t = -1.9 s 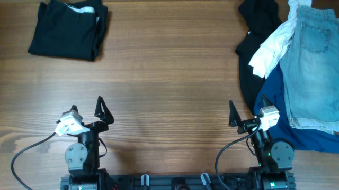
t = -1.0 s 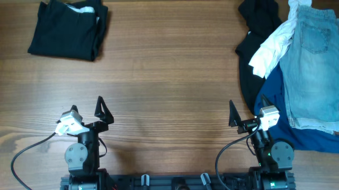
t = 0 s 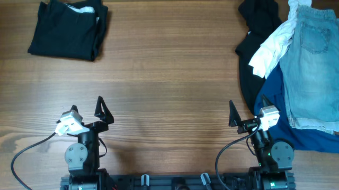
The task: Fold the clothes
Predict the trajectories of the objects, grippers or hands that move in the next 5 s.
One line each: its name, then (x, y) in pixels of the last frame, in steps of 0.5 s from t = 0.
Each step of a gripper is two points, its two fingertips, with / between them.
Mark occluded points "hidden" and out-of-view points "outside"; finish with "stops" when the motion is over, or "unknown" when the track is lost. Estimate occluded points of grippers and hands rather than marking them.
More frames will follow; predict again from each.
robot's left gripper: (75, 107)/(99, 98) (75, 107)/(99, 98) (78, 106)/(102, 98) (75, 101)/(101, 96) (66, 98)/(96, 92) (70, 79)/(100, 70) (87, 85)/(112, 74) (95, 87)/(118, 76) (95, 84)/(118, 73) (95, 83)/(117, 72) (98, 80)/(114, 72)
robot's right gripper: (229, 106)/(258, 99) (229, 106)/(258, 99) (231, 105)/(261, 97) (235, 105)/(268, 96) (239, 85)/(281, 72) (226, 53)/(259, 40) (217, 55)/(243, 47) (265, 56)/(291, 59) (282, 71)/(302, 77) (292, 74)/(292, 74) (293, 58)/(293, 58)

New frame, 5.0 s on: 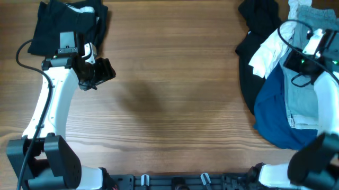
light blue denim shorts: (311, 71) (311, 71) (311, 71) (311, 71) (311, 71) (311, 71) (312, 70) (283, 74) (223, 84) (188, 91) (182, 94)
robot's left gripper: (98, 80)/(114, 72) (98, 80)/(115, 72) (97, 80)/(116, 71) (97, 80)/(116, 71) (96, 80)/(116, 71) (96, 80)/(116, 71) (97, 80)/(115, 71) (97, 79)/(115, 71) (97, 78)/(114, 70) (78, 79)/(96, 67) (74, 81)/(93, 67)
robot's right gripper: (293, 58)/(293, 58) (259, 52)/(266, 53) (273, 55)/(297, 64) (280, 56)/(296, 63) (282, 58)/(294, 64) (290, 65)/(300, 71) (295, 65)/(295, 65) (269, 45)/(270, 45) (175, 72)/(175, 72) (155, 79)/(164, 73) (189, 53)/(202, 49)

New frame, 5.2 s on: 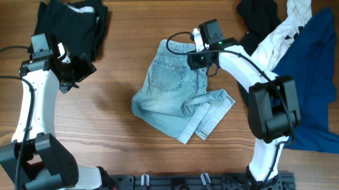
light blue denim shorts: (179, 95) (179, 95) (178, 96) (175, 97) (162, 104) (154, 104) (154, 104) (154, 104) (154, 104) (154, 104) (152, 96)
robot's left gripper: (74, 81)/(93, 67) (74, 81)/(93, 67) (74, 81)/(93, 67) (53, 78)/(69, 62) (18, 91)/(32, 70) (32, 81)/(49, 63) (71, 37)/(97, 32) (106, 44)/(129, 45) (110, 56)/(130, 59) (121, 57)/(124, 57) (118, 45)/(118, 45)
robot's right gripper: (189, 61)/(202, 57) (185, 67)/(197, 65) (187, 61)/(188, 61) (143, 62)/(143, 62) (96, 115)/(108, 98) (166, 67)/(189, 60) (192, 70)/(217, 68) (194, 67)/(218, 65) (200, 60)/(224, 60) (201, 59)/(223, 59) (197, 69)/(216, 62)

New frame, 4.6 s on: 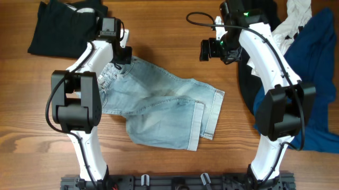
light blue denim shorts: (154, 104) (152, 94) (150, 83) (150, 84) (150, 81) (161, 57) (162, 47) (167, 48) stops
robot's left gripper: (122, 57)/(123, 57) (117, 40)/(117, 40) (113, 29)/(114, 29) (113, 34)/(114, 34) (113, 35)/(113, 35) (112, 27)/(113, 27) (105, 15)/(106, 15) (93, 24)/(115, 17) (103, 55)/(125, 48) (114, 82)/(129, 73) (119, 79)/(127, 73)
robot's right gripper: (201, 60)/(222, 60) (197, 74)/(214, 67) (198, 85)/(211, 79) (211, 90)/(226, 89) (213, 77)/(214, 77) (225, 32)/(225, 32) (229, 29)/(230, 29) (225, 21)/(248, 23) (212, 24)/(236, 23) (210, 28)/(232, 26) (207, 29)/(229, 27)

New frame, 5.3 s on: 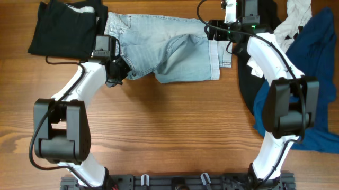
light blue denim shorts: (167, 48) (167, 48) (163, 51) (156, 57) (155, 58) (154, 60) (154, 61) (154, 62) (153, 71) (150, 78) (154, 85)
robot's left gripper: (123, 73)/(123, 73) (122, 69)/(122, 69) (121, 70)/(122, 70) (102, 71)/(102, 71) (100, 74)/(100, 73) (100, 74)/(100, 74) (100, 74)/(101, 73) (100, 74)/(101, 74) (99, 90)/(99, 90) (85, 105)/(86, 105) (94, 99)/(94, 99)
robot's right gripper: (206, 28)/(225, 27) (204, 39)/(221, 39) (212, 36)/(212, 36) (222, 39)/(222, 39) (197, 43)/(216, 40) (193, 51)/(205, 49) (193, 50)/(194, 50) (205, 49)/(205, 49) (213, 79)/(213, 79) (202, 93)/(202, 93) (199, 121)/(199, 120)

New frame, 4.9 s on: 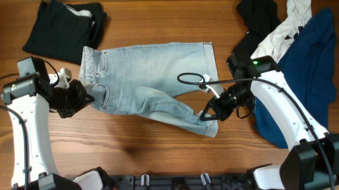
light blue denim shorts: (154, 84) (154, 88) (140, 96) (139, 101) (139, 103) (139, 103) (141, 101) (144, 99) (148, 97) (170, 77) (178, 66)
robot's left gripper: (93, 99)/(93, 99) (108, 102)/(108, 101) (71, 121)/(81, 108) (59, 117)/(74, 99) (64, 92)/(84, 79) (71, 88)/(92, 74) (67, 89)/(88, 75) (73, 88)/(95, 74) (75, 85)/(97, 71) (80, 62)/(100, 50) (100, 46)/(120, 40)
robot's right gripper: (199, 120)/(199, 120) (197, 118)/(197, 118) (194, 118)/(202, 111) (190, 76)/(209, 66) (188, 55)/(207, 48) (178, 56)/(195, 47) (178, 59)/(192, 52) (182, 54)/(188, 52) (190, 49)/(191, 49) (224, 24)/(225, 24) (216, 3)/(227, 3)

